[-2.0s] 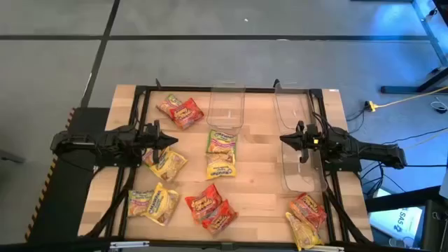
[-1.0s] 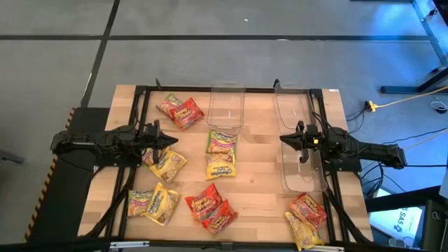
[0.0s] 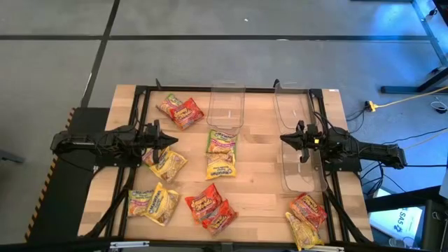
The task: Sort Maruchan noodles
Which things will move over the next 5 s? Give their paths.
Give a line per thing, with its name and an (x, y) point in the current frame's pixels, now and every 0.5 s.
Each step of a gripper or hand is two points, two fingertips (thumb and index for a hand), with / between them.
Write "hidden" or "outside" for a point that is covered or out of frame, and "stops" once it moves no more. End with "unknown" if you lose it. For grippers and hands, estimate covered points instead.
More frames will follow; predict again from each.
yellow Maruchan noodle packet: (221, 165) (221, 165) (221, 165) (221, 165) (221, 165) (221, 165) (221, 166) (223, 167) (225, 170) (227, 166) (232, 157)
robot's left gripper: (179, 140)/(179, 140) (177, 130)/(177, 130) (183, 130)/(183, 131) (191, 135)/(191, 135) (194, 151)/(194, 151) (205, 166)/(205, 166) (207, 170)/(207, 170) (213, 172)/(213, 172) (215, 173)/(216, 174) (210, 177)/(210, 177) (216, 158)/(216, 160)
robot's right gripper: (281, 139)/(281, 138) (282, 137)/(282, 137) (280, 132)/(280, 132) (263, 135)/(263, 135) (239, 152)/(239, 152) (238, 164)/(238, 164) (233, 170)/(235, 162) (228, 170)/(230, 162) (227, 172)/(227, 167) (231, 167)/(231, 164) (239, 159)/(238, 154)

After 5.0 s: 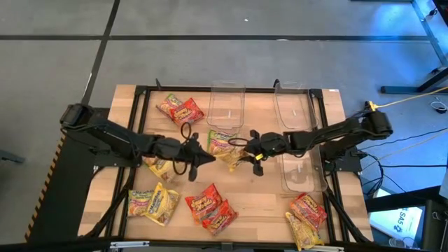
yellow Maruchan noodle packet: (232, 157) (233, 156) (233, 156) (233, 156) (234, 157) (238, 147) (239, 138) (239, 134) stops
robot's left gripper: (216, 158)/(216, 160) (221, 145)/(222, 156) (229, 150)/(231, 162) (232, 153)/(233, 162) (232, 155)/(233, 160) (231, 147)/(232, 153) (235, 134)/(236, 141) (234, 131)/(236, 138) (235, 133)/(236, 140) stops
robot's right gripper: (239, 159)/(238, 154) (238, 158)/(238, 154) (237, 158)/(237, 154) (237, 158)/(237, 154) (241, 159)/(240, 149) (259, 153)/(258, 141) (257, 150)/(257, 138) (246, 148)/(246, 131) (239, 144)/(240, 127) (238, 141)/(239, 134) (238, 140)/(239, 134)

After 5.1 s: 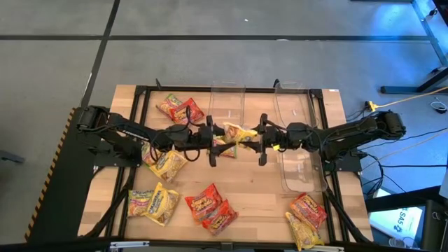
yellow Maruchan noodle packet: (240, 134) (234, 130) (235, 102) (228, 81) (227, 87) (228, 93) stops
human hand: outside outside outside outside (250, 233)/(253, 226) (247, 231)/(249, 222) (245, 228)/(246, 219) (243, 225)/(246, 214) outside outside outside
robot's left gripper: (235, 133)/(236, 144) (213, 131)/(215, 143) (210, 143)/(212, 153) (211, 145)/(212, 156) (210, 144)/(212, 155) (210, 145)/(212, 155) (210, 145)/(212, 155) (210, 145)/(212, 155) (211, 144)/(212, 155) (211, 148)/(212, 158) (213, 155)/(215, 167)
robot's right gripper: (238, 140)/(239, 134) (236, 134)/(237, 128) (238, 107)/(240, 101) (231, 82)/(232, 77) (230, 92)/(230, 87) (231, 98)/(231, 94) (229, 99)/(230, 94) (231, 95)/(232, 86) (232, 94)/(233, 85) (242, 121)/(242, 112) (254, 157)/(252, 147)

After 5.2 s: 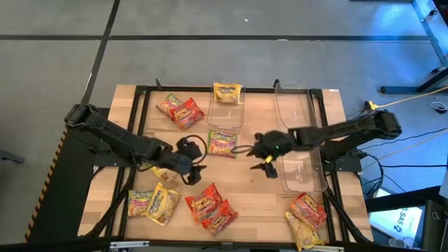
yellow Maruchan noodle packet: (168, 165) (168, 165) (168, 165) (169, 165) (173, 167) (182, 171) (185, 172) (193, 165) (202, 159) (209, 159) (214, 159)
robot's left gripper: (201, 156)/(206, 166) (153, 158)/(163, 164) (156, 158)/(165, 163) (160, 163)/(168, 167) (167, 165)/(174, 169) (176, 166)/(179, 168) (180, 169)/(181, 169) (190, 164)/(190, 164) (197, 158)/(197, 158) (206, 159)/(206, 159) (210, 160)/(210, 160)
robot's right gripper: (250, 169)/(247, 159) (246, 174)/(243, 163) (245, 174)/(242, 163) (245, 174)/(241, 163) (244, 174)/(241, 164) (244, 172)/(241, 162) (244, 172)/(241, 162) (240, 167)/(239, 157) (232, 164)/(231, 150) (223, 168)/(221, 155) (219, 168)/(217, 158)

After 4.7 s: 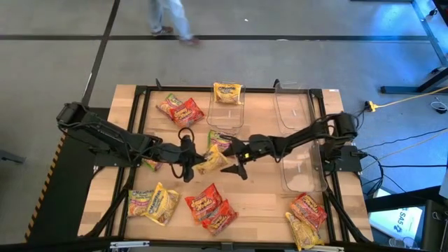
yellow Maruchan noodle packet: (211, 160) (216, 159) (216, 155) (221, 155) (220, 154) (218, 151) (218, 148) (218, 144) (219, 141) (219, 137) (219, 135)
robot's left gripper: (207, 160)/(207, 160) (210, 161)/(210, 162) (211, 151)/(212, 161) (215, 140)/(217, 153) (214, 151)/(215, 163) (213, 148)/(215, 160) (211, 146)/(213, 157) (208, 141)/(210, 154) (204, 135)/(206, 149) (213, 133)/(214, 148) (216, 133)/(216, 143)
robot's right gripper: (220, 170)/(218, 157) (218, 166)/(217, 161) (222, 162)/(221, 158) (227, 161)/(227, 157) (227, 159)/(226, 155) (224, 158)/(224, 154) (222, 156)/(222, 151) (222, 148)/(222, 143) (228, 142)/(228, 137) stops

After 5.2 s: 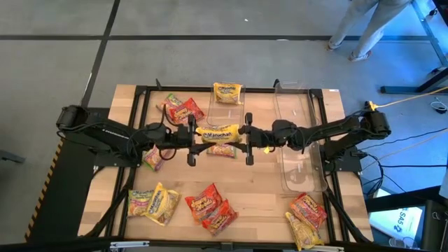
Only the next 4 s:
yellow Maruchan noodle packet: (218, 134) (220, 132) (221, 137) (221, 139) (221, 139) (220, 130) (219, 121) (225, 99) (227, 91)
robot's left gripper: (216, 134)/(216, 143) (215, 132)/(216, 140) (214, 136)/(215, 144) (214, 136)/(215, 144) (214, 137)/(215, 144) (214, 135)/(215, 143) (209, 130)/(212, 141) (205, 130)/(208, 140) (205, 130)/(208, 140)
robot's right gripper: (225, 142)/(225, 135) (239, 138)/(241, 123) (236, 134)/(239, 118) (223, 143)/(223, 126) (219, 145)/(220, 129) (218, 141)/(218, 135) (221, 134)/(221, 129) (230, 100)/(231, 95) (228, 95)/(229, 91)

